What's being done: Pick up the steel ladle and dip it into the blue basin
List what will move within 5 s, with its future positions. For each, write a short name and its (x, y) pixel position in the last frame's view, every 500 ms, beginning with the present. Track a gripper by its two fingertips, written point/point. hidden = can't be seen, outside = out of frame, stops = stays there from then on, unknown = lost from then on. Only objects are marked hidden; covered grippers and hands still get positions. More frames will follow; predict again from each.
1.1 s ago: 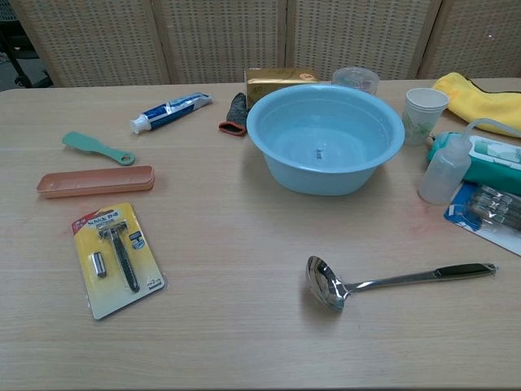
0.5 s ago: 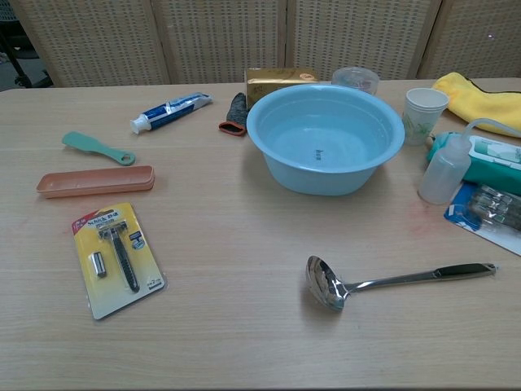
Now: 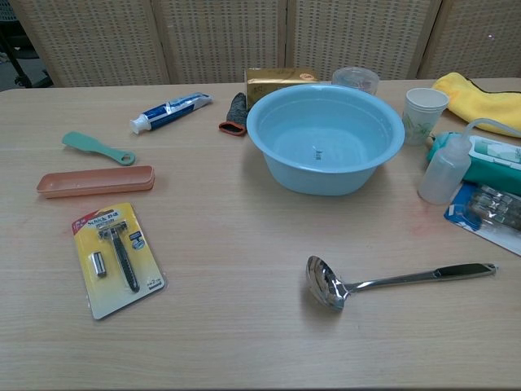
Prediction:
steel ladle: (389, 282) (389, 282) (389, 282) (389, 282) (389, 282) (389, 282) (389, 282) (388, 283) (378, 276) (365, 222) (357, 134)
robot gripper: outside (460, 209)/(503, 269) (456, 228)/(483, 263) (450, 241)/(472, 272) (450, 252)/(467, 278) (446, 259)/(461, 283) (446, 267)/(456, 283) (447, 269)/(453, 280) (445, 250)/(454, 262) (440, 186)/(450, 199) (435, 96)/(443, 109)

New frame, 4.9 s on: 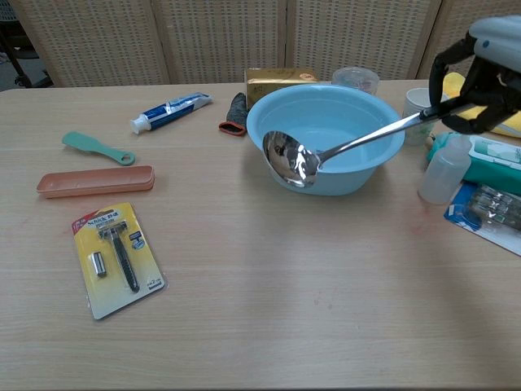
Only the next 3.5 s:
steel ladle: (357, 144) (361, 67) (373, 95) (374, 108) (369, 123) (366, 135) (365, 129) (357, 106)
robot gripper: (435, 106)/(444, 119) (436, 29)/(440, 42) (437, 54)/(443, 64) (427, 68)/(433, 75) (420, 88)/(426, 96) (427, 101)/(432, 109) (429, 85)/(435, 94) (424, 62)/(430, 72)

